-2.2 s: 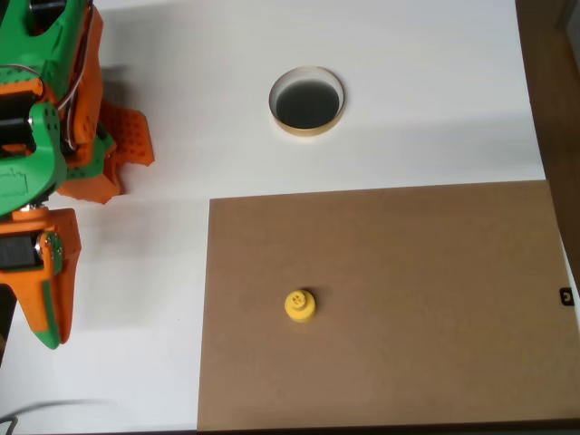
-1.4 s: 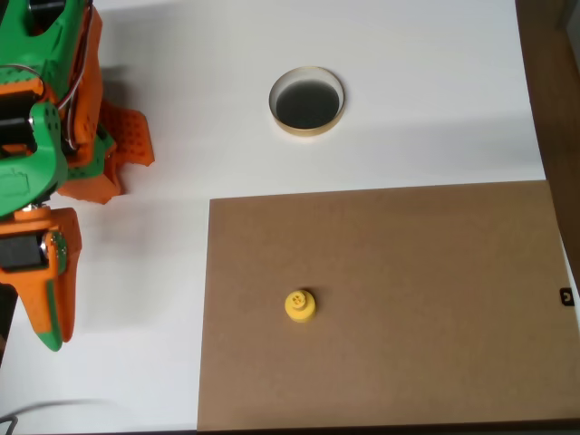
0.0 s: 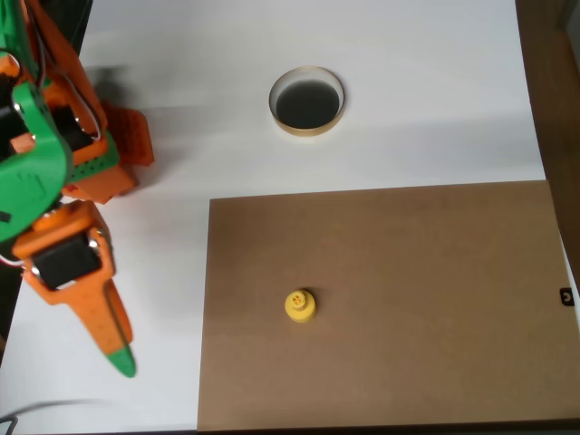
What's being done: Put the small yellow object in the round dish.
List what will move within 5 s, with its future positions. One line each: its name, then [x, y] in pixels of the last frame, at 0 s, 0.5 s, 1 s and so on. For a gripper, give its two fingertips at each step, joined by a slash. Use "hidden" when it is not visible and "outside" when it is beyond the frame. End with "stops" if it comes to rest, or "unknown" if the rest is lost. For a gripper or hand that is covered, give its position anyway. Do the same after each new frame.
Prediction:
small yellow peg: [300, 305] [300, 305] [300, 305] [300, 305] [300, 305] [300, 305] [300, 305] [300, 305] [300, 305] [309, 234] [319, 163]
gripper: [131, 348]/[133, 373] [203, 323]/[228, 354] [246, 293]/[287, 321] [261, 280]/[306, 311] [274, 294]/[318, 328] [285, 283]/[328, 314] [287, 297]/[319, 323] [296, 303]/[313, 317] [290, 298]/[304, 309] [305, 262]/[322, 269] [322, 202]/[341, 203]

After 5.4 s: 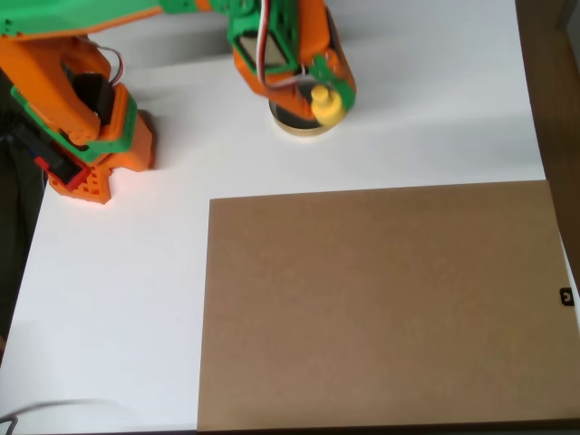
small yellow peg: [326, 106] [304, 88] [294, 64] [299, 81] [302, 90] stops
gripper: [319, 117]/[338, 111] [296, 99]/[312, 92] [286, 77]/[300, 68] [292, 92]/[306, 84] [286, 99]/[313, 83] [278, 159]/[316, 143] [215, 272]/[250, 275] [181, 338]/[206, 359] [105, 389]/[110, 423] [86, 374]/[84, 407] [91, 352]/[82, 383]

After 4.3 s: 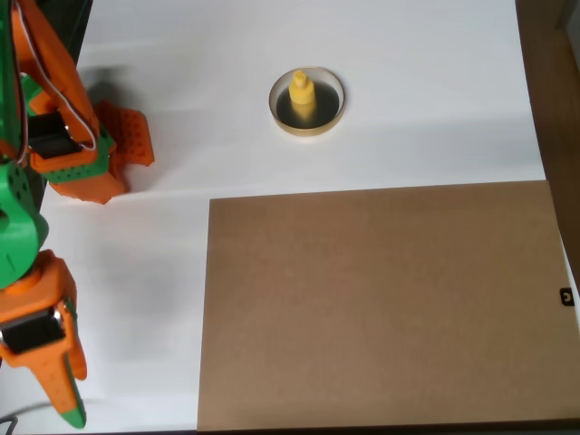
gripper: [84, 387]/[83, 423] [88, 361]/[81, 392] [85, 349]/[70, 378] [74, 337]/[66, 346] [73, 337]/[70, 340] [67, 343]/[64, 346] stops

